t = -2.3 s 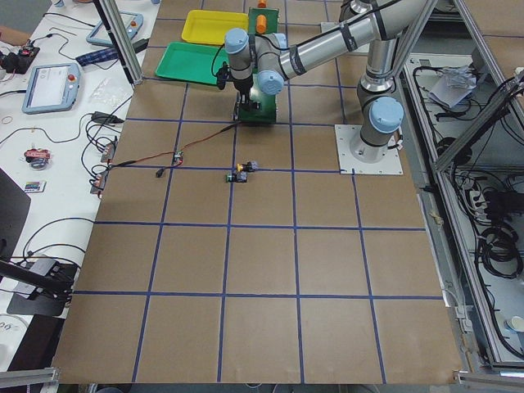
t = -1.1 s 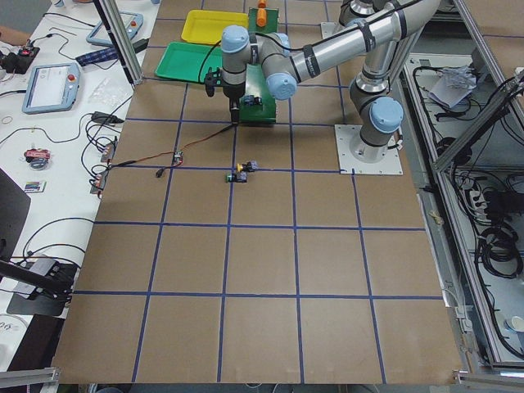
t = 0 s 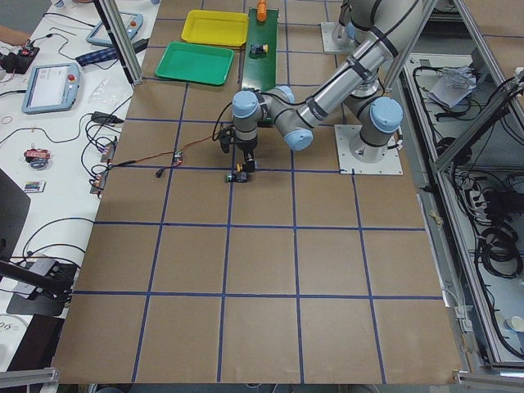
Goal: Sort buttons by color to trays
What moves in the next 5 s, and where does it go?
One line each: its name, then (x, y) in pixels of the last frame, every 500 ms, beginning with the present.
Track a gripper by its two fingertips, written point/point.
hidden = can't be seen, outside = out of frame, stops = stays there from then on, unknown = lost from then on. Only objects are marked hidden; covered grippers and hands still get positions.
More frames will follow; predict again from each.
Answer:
yellow push button: (259, 49) (259, 47) (259, 45) hidden hidden hidden hidden (232, 12) (231, 16) (231, 20) (231, 24)
green push button: (253, 92) (253, 89) (254, 86) (254, 83) (254, 80) hidden hidden hidden hidden hidden (255, 62)
yellow push button: (247, 166) (247, 167) (246, 160) (246, 136) (245, 112) (247, 103) (251, 105) (255, 106) (255, 104) (255, 101) (255, 97)
orange cylinder: (261, 11) (262, 9) (263, 6) (264, 5) (266, 4) (270, 5) (275, 7) stops
robot's left gripper: (250, 171)/(247, 153) (251, 173)/(248, 158) (249, 171)/(247, 163) (240, 153)/(239, 145) (243, 120)/(243, 112) (251, 106)/(252, 99) (254, 108)/(255, 101) (257, 109)/(258, 102) (252, 107)/(255, 91) (243, 126)/(244, 109) (234, 161)/(235, 143)
robot's right gripper: outside (261, 23)/(261, 12) (263, 36)/(264, 27) (262, 40)/(263, 31) (260, 43)/(261, 34) (259, 42)/(260, 34) (254, 36)/(255, 32) (236, 21)/(236, 16) (228, 13)/(228, 9) (229, 16)/(228, 12) (230, 15)/(228, 7)

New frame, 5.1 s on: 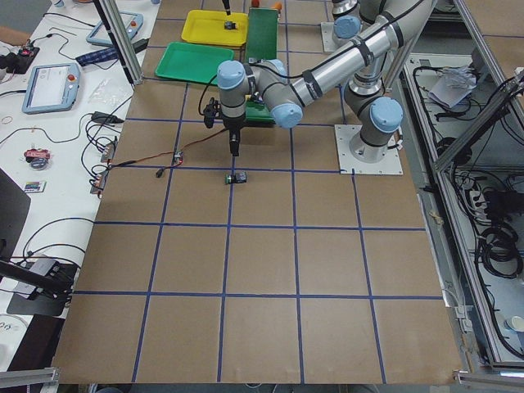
yellow push button: (255, 97) (256, 93) (256, 90) (256, 86) (257, 83) (257, 80) (257, 77) (257, 75) (258, 72) (258, 69) (258, 65)
green push button: (236, 178) (235, 176) (234, 174) (233, 172) (240, 139) (247, 106) (252, 106) (253, 106) (255, 107) (256, 106) (256, 102)
robot's left gripper: (233, 168)/(234, 149) (235, 187)/(234, 168) (236, 189)/(235, 171) (233, 179)/(232, 171) (232, 145)/(233, 137) (244, 112)/(245, 104) (250, 110)/(252, 103) (254, 112)/(256, 105) (253, 113)/(256, 98) (247, 98)/(251, 81) (257, 80)/(259, 64)
robot's right gripper: (233, 15)/(231, 7) (254, 15)/(252, 7) (261, 27)/(260, 19) (261, 35)/(259, 26) (260, 37)/(260, 28) (258, 39)/(260, 32) (257, 41)/(259, 33) (257, 44)/(258, 36) (258, 45)/(258, 37) (257, 44)/(257, 38) (249, 37)/(249, 32)

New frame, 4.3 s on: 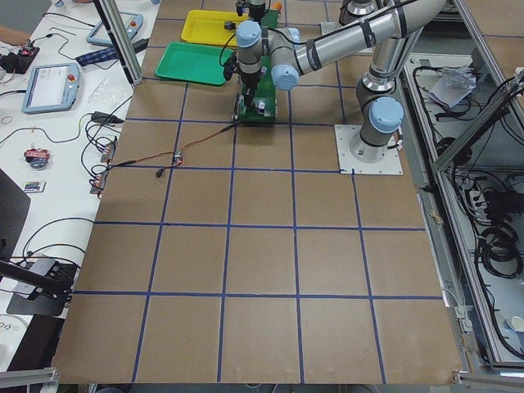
yellow push button: (258, 70) (258, 67) (258, 63) (258, 60) (259, 57) (259, 54) (259, 51) (259, 48) (259, 45) (259, 42) (260, 39)
green push button: (255, 107) (256, 104) (256, 100) (256, 97) (256, 93) (256, 90) (257, 86) (257, 83) (257, 79) (258, 76) (258, 73)
robot's left gripper: (250, 106)/(254, 89) (251, 86)/(255, 70) (266, 75)/(267, 60) (270, 73)/(269, 58) (266, 75)/(263, 58) (262, 75)/(259, 59) (261, 70)/(261, 54) (264, 68)/(264, 52) stops
robot's right gripper: (258, 45)/(258, 38) (253, 40)/(253, 35) (241, 31)/(241, 26) (227, 32)/(227, 27) (215, 50)/(216, 44) (216, 50)/(218, 40) (230, 22)/(231, 12) (256, 16)/(256, 7) (263, 23)/(263, 15) (262, 31)/(264, 24) (257, 40)/(259, 33)

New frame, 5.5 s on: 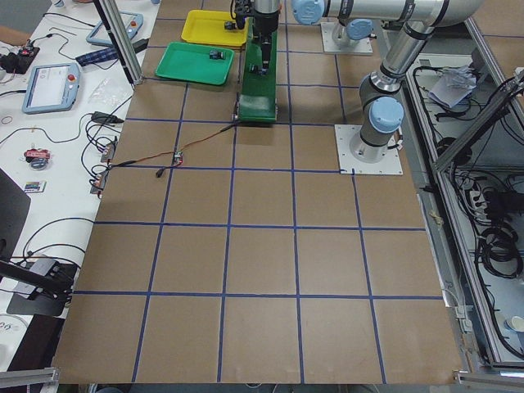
yellow push button: (260, 38) (245, 31) (232, 25) (229, 27) (226, 28) stops
green push button: (258, 70) (258, 67) (259, 64) (259, 60) (259, 57) (260, 54) (260, 51) (260, 49) (260, 46) (260, 43) (260, 40)
robot's right gripper: (257, 43)/(258, 36) (251, 38)/(252, 34) (231, 28)/(232, 24) (219, 21)/(219, 16) (224, 19)/(223, 11) (252, 19)/(251, 11) (265, 29)/(264, 22) (265, 31)/(264, 21) (264, 31)/(264, 22) (265, 36)/(266, 28) (265, 40)/(267, 32)

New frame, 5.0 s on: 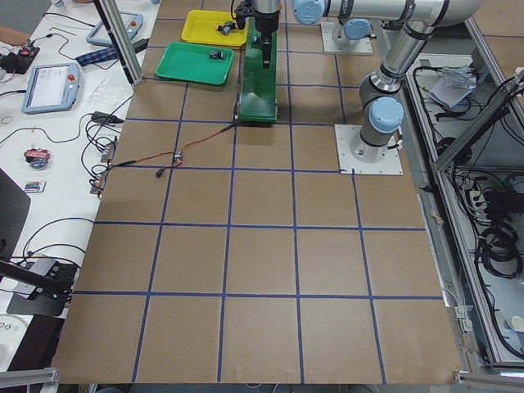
green push button: (260, 40) (260, 37) (259, 35) (255, 36) (238, 47) (221, 59) (217, 62) stops
robot's right gripper: (265, 40)/(267, 32) (264, 43)/(265, 34) (262, 40)/(262, 35) (241, 34)/(242, 29) (217, 37)/(217, 33) (214, 38)/(214, 30) (224, 18)/(225, 7) outside outside stops

